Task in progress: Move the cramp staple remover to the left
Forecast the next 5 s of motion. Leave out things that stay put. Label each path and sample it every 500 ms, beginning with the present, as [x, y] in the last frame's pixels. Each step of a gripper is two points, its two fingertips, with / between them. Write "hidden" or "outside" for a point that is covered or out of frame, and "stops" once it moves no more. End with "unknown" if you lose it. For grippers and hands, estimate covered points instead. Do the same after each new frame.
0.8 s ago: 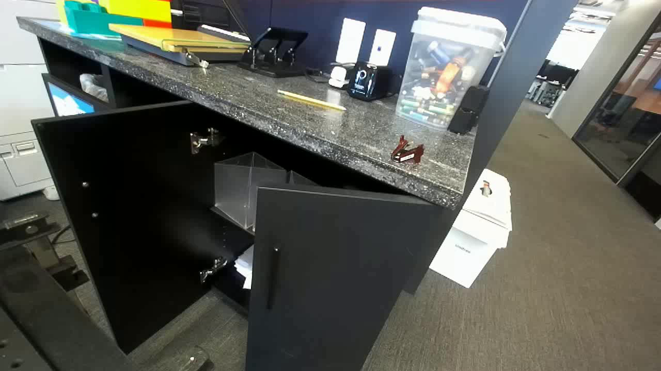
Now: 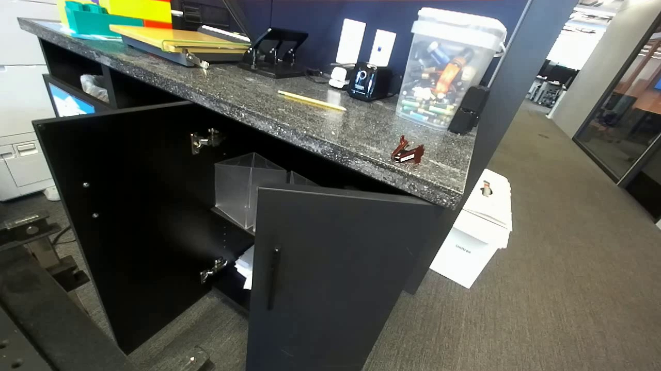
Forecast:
dark red staple remover: [407, 153] [407, 153] [407, 153] [407, 153] [407, 153] [406, 152] [388, 136] [348, 98] [295, 85] [249, 81] [247, 91]
gripper: outside outside outside [438, 104]/[390, 93] [432, 142]/[388, 129] [422, 161]/[386, 149] [410, 158]/[397, 154] [367, 110]/[356, 108] [283, 85]/[273, 83] [257, 86]/[247, 85] [255, 100]/[245, 98]

